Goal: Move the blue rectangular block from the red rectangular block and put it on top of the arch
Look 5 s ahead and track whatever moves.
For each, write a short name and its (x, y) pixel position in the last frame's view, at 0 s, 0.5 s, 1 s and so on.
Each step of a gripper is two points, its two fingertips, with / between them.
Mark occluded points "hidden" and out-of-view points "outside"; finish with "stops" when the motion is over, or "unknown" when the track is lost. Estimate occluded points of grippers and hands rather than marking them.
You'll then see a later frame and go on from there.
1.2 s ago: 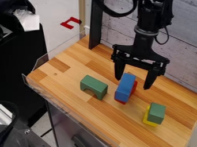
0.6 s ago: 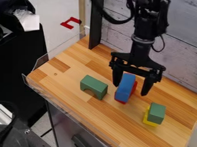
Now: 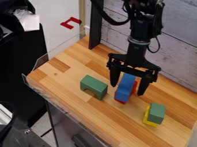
blue rectangular block: (125, 87) (125, 87) (123, 87) (120, 85) (113, 83) (109, 83) (104, 84) (99, 82) (97, 80) (98, 78) (96, 79)
black robot gripper: (113, 87)/(139, 95) (113, 88)/(138, 95) (111, 91)/(133, 96) (109, 92)/(128, 94) (108, 91)/(125, 88) (107, 92)/(121, 85) (104, 93)/(116, 84) (101, 91)/(111, 82) (100, 89)/(109, 79) (102, 87)/(110, 76) (99, 89)/(109, 77)

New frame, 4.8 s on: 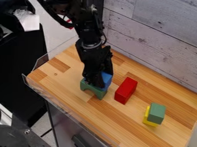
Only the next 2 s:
blue rectangular block: (98, 78) (92, 80) (86, 82) (89, 80) (90, 77)
black robot gripper: (102, 87)/(110, 76) (95, 91)/(107, 78) (89, 95)/(103, 80) (93, 84)/(109, 71) (105, 72)/(125, 62)

